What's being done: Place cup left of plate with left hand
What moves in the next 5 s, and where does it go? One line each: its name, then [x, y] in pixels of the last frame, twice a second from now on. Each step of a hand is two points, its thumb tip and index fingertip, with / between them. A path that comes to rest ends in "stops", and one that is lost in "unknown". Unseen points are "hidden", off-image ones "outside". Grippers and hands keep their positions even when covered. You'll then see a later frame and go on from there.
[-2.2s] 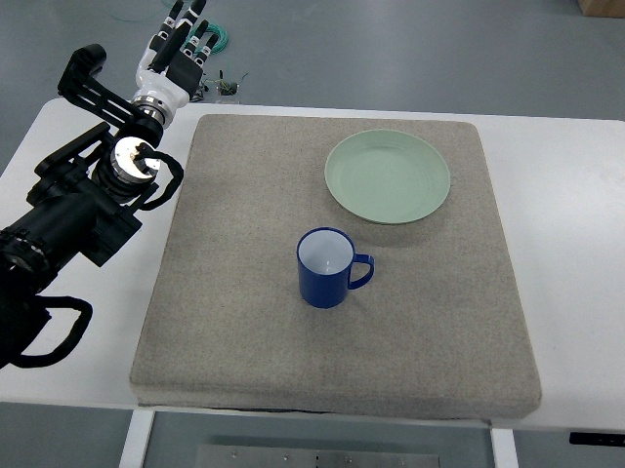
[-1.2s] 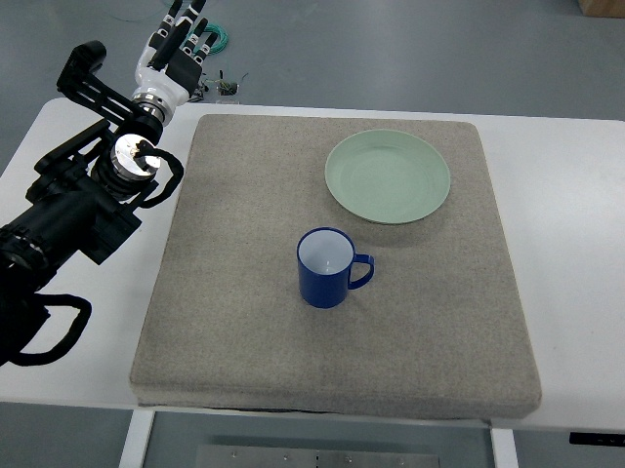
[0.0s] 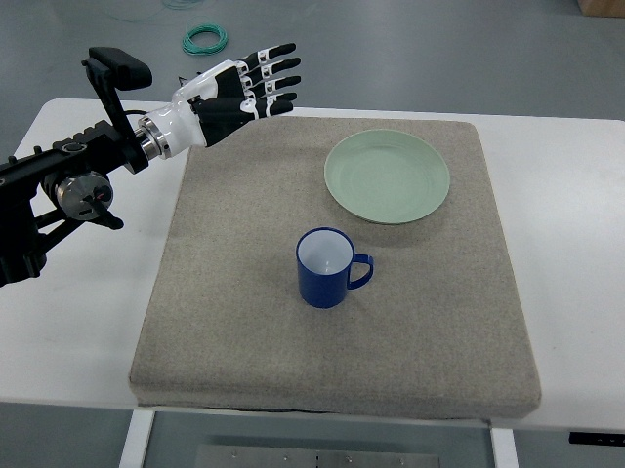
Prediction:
blue mug with white interior: [330, 268] [330, 268] [330, 268] [331, 269] [332, 270] [333, 271] [333, 271] [333, 271] [335, 270] [332, 253] [306, 182]
black and white robot hand: [244, 102]/[295, 47] [253, 169]/[295, 108] [262, 236]/[296, 168] [279, 257]/[315, 191] [296, 279]/[333, 213] [310, 291]/[347, 227] [318, 290]/[352, 227] [327, 293]/[361, 234] [335, 289]/[365, 244] [335, 269]/[350, 233] [317, 196]/[314, 160]

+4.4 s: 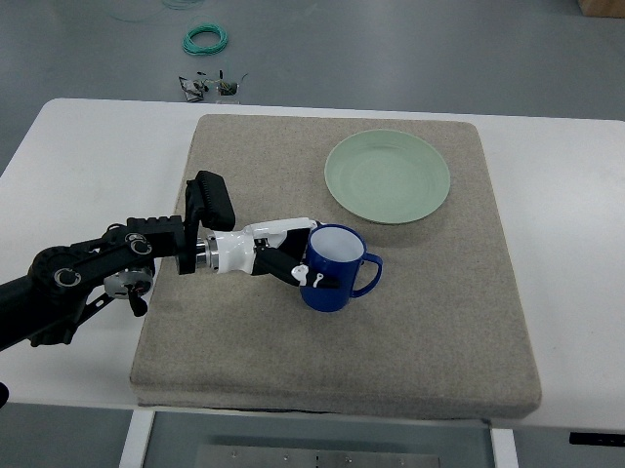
blue mug with white interior: [337, 268] [311, 196] [284, 139] [253, 135] [221, 132] [229, 141] [228, 149] [227, 154] stops
black and white robot hand: [339, 285]/[357, 248] [320, 211]/[322, 175] [300, 151]/[286, 116] [270, 144]/[255, 111] [241, 138]/[223, 105] [249, 148]/[228, 112] [249, 154]/[228, 117] [250, 156]/[234, 112] [248, 151]/[225, 99] [220, 103]/[191, 49] [192, 28]/[152, 0]

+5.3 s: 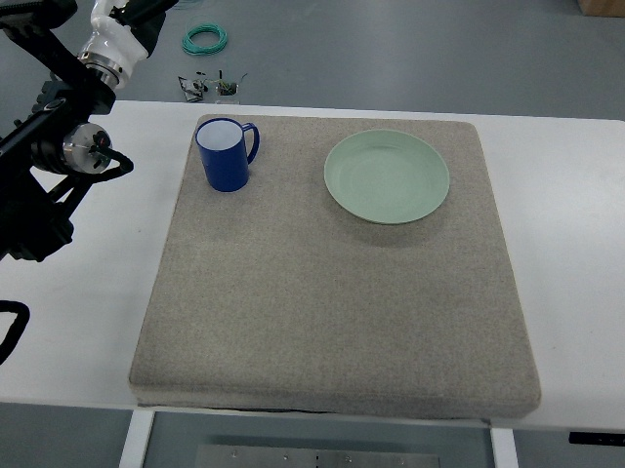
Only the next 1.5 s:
black and white robot hand: [187, 0]/[146, 0] [194, 15]/[165, 0] [190, 18]/[169, 0] [187, 20]/[171, 0]

